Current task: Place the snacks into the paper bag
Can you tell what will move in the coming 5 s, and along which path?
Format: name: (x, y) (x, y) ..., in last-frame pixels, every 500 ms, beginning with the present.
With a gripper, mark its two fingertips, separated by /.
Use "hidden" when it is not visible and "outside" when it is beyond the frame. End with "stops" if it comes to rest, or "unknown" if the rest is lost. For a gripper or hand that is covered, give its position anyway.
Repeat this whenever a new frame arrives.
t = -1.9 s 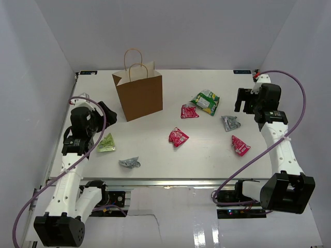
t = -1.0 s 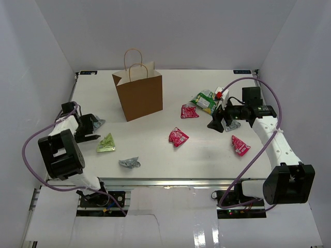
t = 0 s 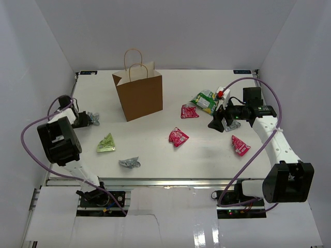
silver and blue snack packet: (93, 119) (93, 82) (120, 53) (135, 60) hidden hidden hidden hidden hidden hidden hidden
red snack packet: (178, 137) (178, 137) (178, 137) (178, 137) (178, 137) (178, 137) (178, 136) (175, 120) (167, 50) (154, 44) (151, 59)
robot's left gripper: (90, 122)/(90, 122) (89, 84)/(89, 84) (114, 53)/(114, 53) (130, 62)/(130, 62) (117, 60)/(130, 58) (99, 106)/(114, 101) (104, 133)/(116, 123) (107, 136)/(118, 126) (107, 137)/(118, 127) stops
robot's right gripper: (208, 125)/(215, 113) (207, 124)/(214, 112) (206, 123)/(213, 111) (206, 123)/(213, 111) (188, 131)/(193, 118) (170, 138)/(182, 128) (173, 142)/(179, 137) (175, 137)/(177, 135) (165, 55)/(166, 53) (151, 48)/(152, 48) (148, 60)/(149, 62)

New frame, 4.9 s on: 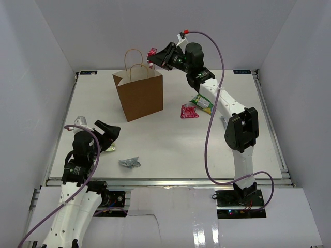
red snack packet: (152, 57) (149, 63) (147, 70) hidden hidden hidden hidden hidden hidden hidden hidden
light green snack packet: (107, 144) (107, 144) (107, 144) (107, 144) (107, 144) (107, 143) (109, 139) (106, 108) (120, 72) hidden hidden
robot's left gripper: (108, 137)/(119, 127) (109, 137)/(119, 127) (110, 138)/(119, 127) (108, 145)/(116, 131) (105, 157)/(111, 141) (101, 150)/(105, 134) (104, 142)/(106, 138) (100, 114)/(102, 109) (108, 50)/(112, 48) (122, 60)/(130, 57) (111, 62)/(127, 58)
robot's right gripper: (148, 58)/(150, 59) (145, 61)/(146, 63) (144, 64)/(147, 68) (147, 61)/(152, 66) (179, 56)/(188, 51) (194, 112)/(203, 104) (194, 115)/(201, 106) (195, 121)/(200, 110) (196, 123)/(200, 111) (197, 125)/(201, 113) (188, 121)/(198, 113)

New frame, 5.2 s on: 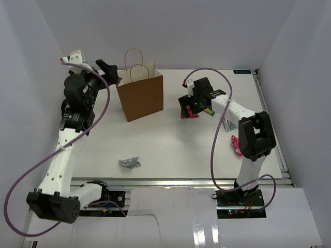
red snack packet: (189, 112) (187, 112) (182, 101) (168, 64) (152, 52) (143, 59) hidden hidden hidden hidden hidden
silver snack packet: (130, 163) (130, 163) (130, 163) (130, 163) (130, 163) (129, 163) (130, 163) (134, 160) (138, 158) stops
robot's left gripper: (98, 70)/(116, 66) (102, 126)/(116, 119) (108, 133)/(120, 125) (114, 147)/(122, 134) (120, 158)/(124, 141) (121, 163)/(126, 147) (123, 171)/(128, 155) (127, 168)/(131, 152) (132, 160)/(133, 158) (132, 158)/(133, 156) (133, 156)/(134, 155)
robot's right gripper: (184, 115)/(196, 109) (185, 111)/(196, 107) (189, 110)/(190, 110) (179, 74)/(179, 74) (144, 46)/(145, 46) (143, 66)/(149, 59) (163, 61)/(174, 50) (191, 94)/(202, 84) (194, 103)/(204, 94) (187, 126)/(188, 111) (168, 164)/(156, 149)

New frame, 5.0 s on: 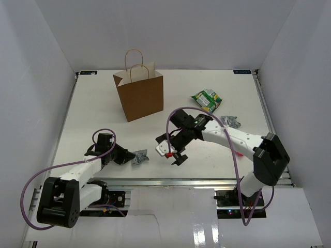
silver snack packet: (140, 158) (139, 158) (138, 159) (140, 144) (145, 98) (148, 53) (146, 61) hidden hidden hidden hidden
robot's left gripper: (133, 156)/(134, 155) (133, 157)/(134, 156) (132, 157)/(134, 153) (123, 144)/(128, 135) (115, 139)/(123, 130) (116, 137)/(125, 129) (116, 137)/(125, 129) (118, 136)/(127, 129) (124, 133)/(133, 128) (131, 133)/(140, 129) (133, 135)/(141, 130)
robot's right gripper: (171, 164)/(158, 149) (147, 166)/(138, 150) (144, 162)/(140, 153) (144, 159)/(143, 156) (149, 106)/(149, 102) (152, 53)/(154, 51) (147, 65)/(149, 64) (146, 70)/(151, 64) (184, 71)/(191, 65) (229, 119)/(242, 117) (230, 125)/(242, 124)

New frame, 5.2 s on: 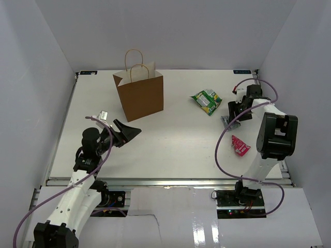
silver snack packet: (231, 123) (217, 124) (198, 125) (185, 127) (169, 115) (131, 80) (127, 65) hidden hidden hidden hidden
robot's left gripper: (133, 134)/(141, 130) (147, 136)/(155, 129) (175, 128)/(184, 124) (180, 126)/(184, 125) (177, 125)/(177, 125) (131, 78)/(131, 78) (125, 66)/(125, 66) (126, 66)/(136, 73) (106, 57)/(126, 65) (115, 117)/(128, 116) (126, 131)/(134, 126)
robot's right gripper: (230, 122)/(239, 120) (229, 123)/(230, 123) (193, 121)/(194, 120) (183, 123)/(184, 122) (180, 127)/(185, 115) (189, 108)/(194, 92) (197, 113)/(203, 98) (200, 117)/(206, 102) (204, 117)/(213, 106) (207, 105)/(220, 98) (205, 93)/(215, 89)

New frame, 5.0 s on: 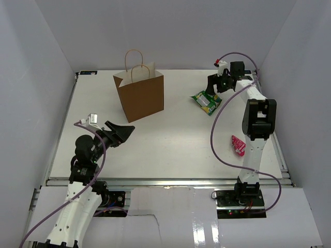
large green and yellow snack bag: (207, 101) (204, 106) (202, 116) (192, 129) (189, 132) (186, 131) (172, 115) (142, 52) (128, 42) (133, 58) (132, 64)
robot's left gripper: (125, 130)/(134, 126) (134, 135)/(140, 129) (153, 138)/(161, 132) (174, 131)/(182, 128) (183, 136)/(186, 136) (182, 136)/(183, 136) (170, 124)/(171, 125) (133, 60)/(135, 62) (122, 53)/(124, 55) (124, 68)/(126, 70) (123, 68)/(125, 70)
robot's right gripper: (205, 92)/(216, 88) (206, 95)/(207, 95) (203, 106)/(203, 106) (193, 120)/(193, 120) (188, 124)/(188, 124) (186, 128)/(188, 119) (191, 107)/(198, 93) (197, 114)/(203, 102) (199, 117)/(206, 105) (200, 119)/(207, 107) (201, 121)/(208, 109)

